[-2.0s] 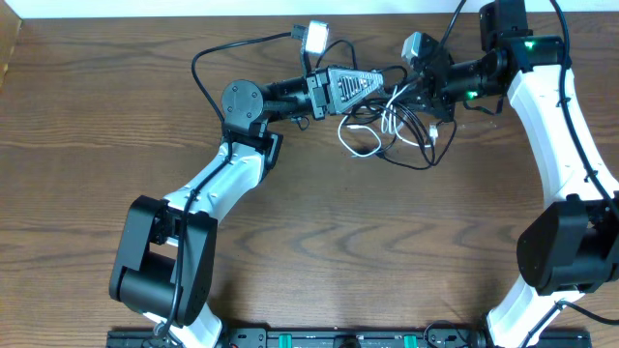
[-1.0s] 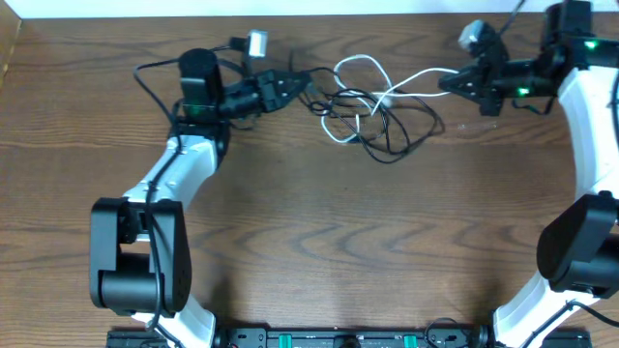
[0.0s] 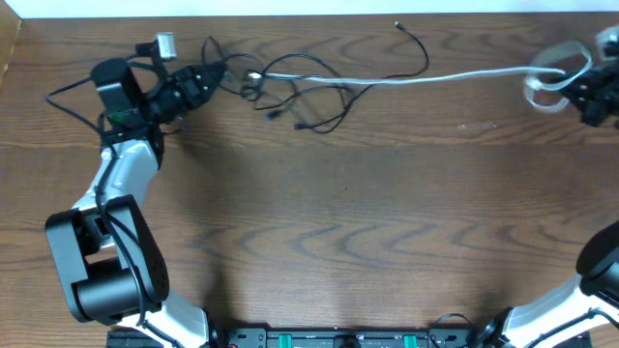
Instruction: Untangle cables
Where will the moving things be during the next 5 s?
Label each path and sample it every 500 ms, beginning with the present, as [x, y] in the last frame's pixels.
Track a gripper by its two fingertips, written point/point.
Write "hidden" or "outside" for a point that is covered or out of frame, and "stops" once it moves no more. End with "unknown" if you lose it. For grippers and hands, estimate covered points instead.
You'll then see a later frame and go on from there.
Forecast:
white cable: [455, 75] [340, 114] [313, 124] [317, 124] [327, 128] [335, 132] [335, 134] [334, 135] [335, 132] [337, 130] [339, 127]
black USB cable: [324, 77] [313, 85] [306, 89] [309, 90] [318, 90] [322, 87] [316, 83] [309, 79] stops
black looped cable: [276, 89] [253, 94] [247, 93] [258, 95] [275, 91] [285, 82] [284, 75] [282, 68] [284, 67] stops
robot's left gripper: [222, 68]/[223, 68] [213, 70]/[214, 69] [205, 70]/[206, 70] [233, 71]/[234, 70] [267, 61]/[268, 61] [288, 54]/[288, 54] [278, 46]/[279, 46] [264, 37]/[264, 37] [262, 33]/[261, 33] [276, 27]/[276, 27] [280, 27]/[279, 27]
robot's right gripper: [558, 79]/[558, 79] [613, 90]/[613, 90] outside [542, 93]/[571, 80] [440, 85]/[463, 76] [372, 93]/[399, 99] [364, 109]/[395, 112] [357, 133]/[386, 111] [354, 131]/[381, 107] [343, 131]/[370, 108] [340, 122]/[357, 102]

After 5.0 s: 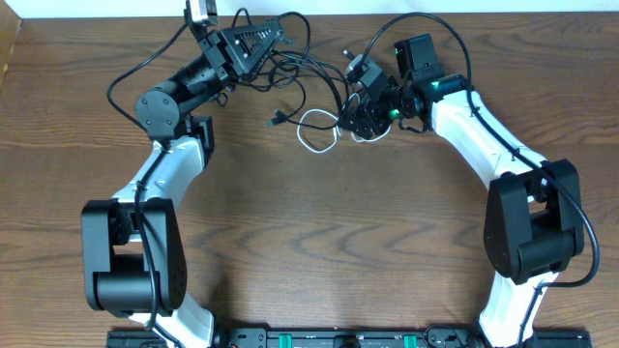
white cable: [339, 127] [331, 139] [327, 133] [328, 130] [362, 121] [419, 104] [446, 113] [404, 119] stops
black USB cable: [309, 79] [309, 83] [308, 75] [316, 74] [328, 73] [337, 89] [342, 104] [344, 107] stops
black looped cable: [288, 66] [293, 70] [293, 61] [299, 60] [304, 65] [301, 88] [304, 110] [306, 115] [311, 117] stops
robot's left gripper: [280, 27]/[279, 27] [293, 30]/[292, 29] [287, 18]/[286, 17] [299, 11]/[298, 10] [295, 9]/[294, 9] [276, 44]/[277, 41] [279, 88]/[286, 85] [298, 91]/[299, 91] [307, 95]/[309, 94] stops
robot's right gripper: [340, 122]/[357, 102] [346, 116]/[348, 114] [331, 115]/[354, 88] [336, 101]/[339, 98] [378, 94]/[378, 94] [457, 87]/[457, 87] [524, 93]/[524, 93] [463, 91]/[482, 87] [396, 97]/[426, 76] [388, 112]/[417, 91] [387, 117]/[411, 91]

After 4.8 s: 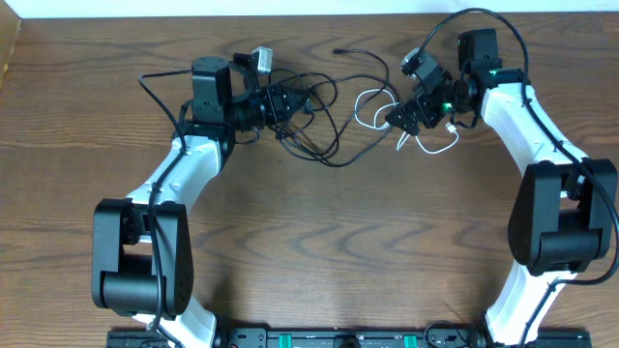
white cable: [402, 121] [402, 121] [397, 120] [444, 111] [491, 103] [539, 95] hidden hidden hidden [607, 187] [607, 187]
black USB cable: [348, 107] [348, 107] [346, 107] [363, 107] [380, 107] [397, 106] stops
black looped cable: [311, 117] [311, 117] [311, 117] [323, 118] [335, 119] [346, 120] stops
robot's right gripper: [388, 117]/[413, 92] [386, 123]/[408, 98] [393, 113]/[393, 113] [443, 56]/[443, 56] [617, 51]/[617, 51] outside outside outside outside outside [531, 100]/[559, 120]

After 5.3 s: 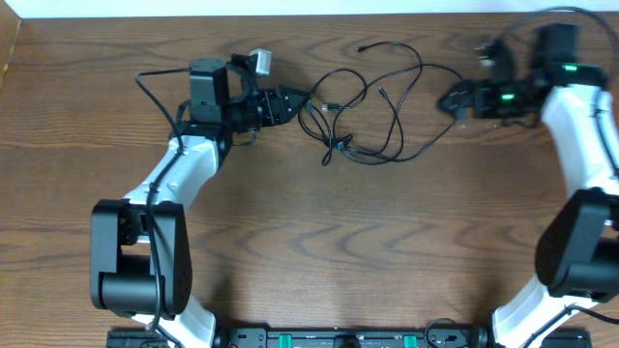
black USB cable: [395, 105] [395, 105] [395, 105] [385, 102] [372, 99] [360, 95] [379, 67] [435, 42] [451, 57] [430, 64] [418, 61]
black looped cable: [346, 120] [346, 120] [346, 120] [340, 118] [332, 116] [324, 114] [344, 110] [404, 85] [424, 73] stops
robot's left gripper: [297, 96]/[308, 96] [256, 106]/[268, 101] [253, 105]/[266, 100] [253, 105]/[266, 100] [253, 105]/[265, 100] [254, 110]/[266, 104] [255, 117]/[267, 110] [256, 117]/[269, 110] [270, 120]/[285, 113] [273, 118]/[288, 113] [241, 117]/[265, 104]
robot's right gripper: [438, 104]/[475, 104] [386, 142]/[412, 118] [362, 155]/[378, 124] [355, 160]/[365, 136] [359, 152]/[359, 152] [366, 35]/[366, 35] outside outside outside outside outside

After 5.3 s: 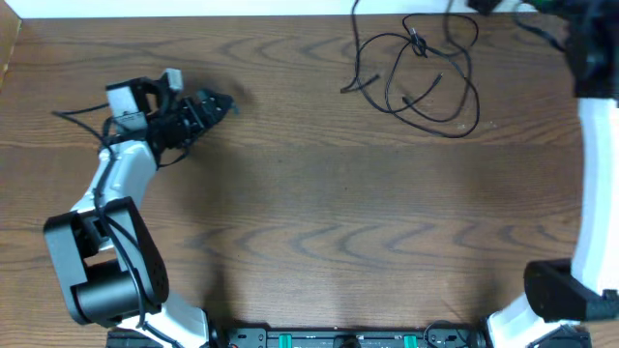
black USB cable: [411, 60] [323, 55] [269, 56] [259, 55] stops
robot's left gripper: [208, 117]/[230, 100] [183, 114]/[204, 98] [172, 101]/[196, 89] [169, 103]/[193, 90] [172, 106]/[195, 92] [174, 108]/[196, 94] [177, 114]/[198, 99] [181, 121]/[201, 104] [208, 118]/[233, 107] stops
robot's right gripper: outside outside outside [233, 25]/[263, 6] [290, 34]/[327, 25] [335, 80]/[374, 70] [360, 105]/[397, 99] [411, 100]/[453, 95] [475, 99]/[518, 106] [440, 65]/[478, 69] [355, 80]/[389, 67]

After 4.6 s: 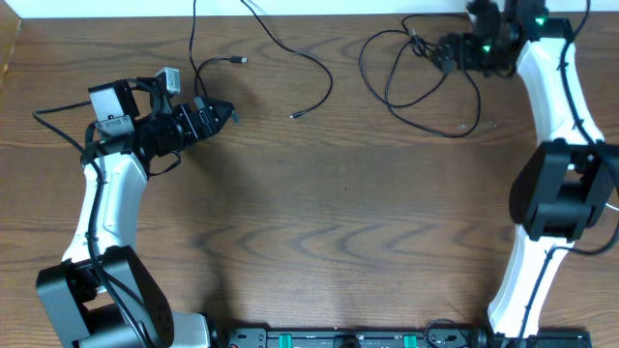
black looped cable: [422, 72] [422, 72] [422, 74] [428, 75] [482, 50] stops
robot's left gripper: [207, 118]/[233, 108] [208, 119]/[233, 108] [206, 120]/[232, 109] [206, 120]/[232, 109] [208, 126]/[234, 113] [221, 126]/[249, 116] [243, 129]/[279, 126] [250, 130]/[290, 132] [249, 130]/[289, 132] [248, 131]/[288, 132] [230, 122]/[274, 125]
robot's right gripper: [427, 57]/[466, 56] [347, 91]/[379, 78] [343, 112]/[373, 101] [359, 109]/[390, 99] [428, 93]/[464, 91] [446, 100]/[481, 104] [478, 72]/[528, 79] [480, 85]/[530, 94] stops

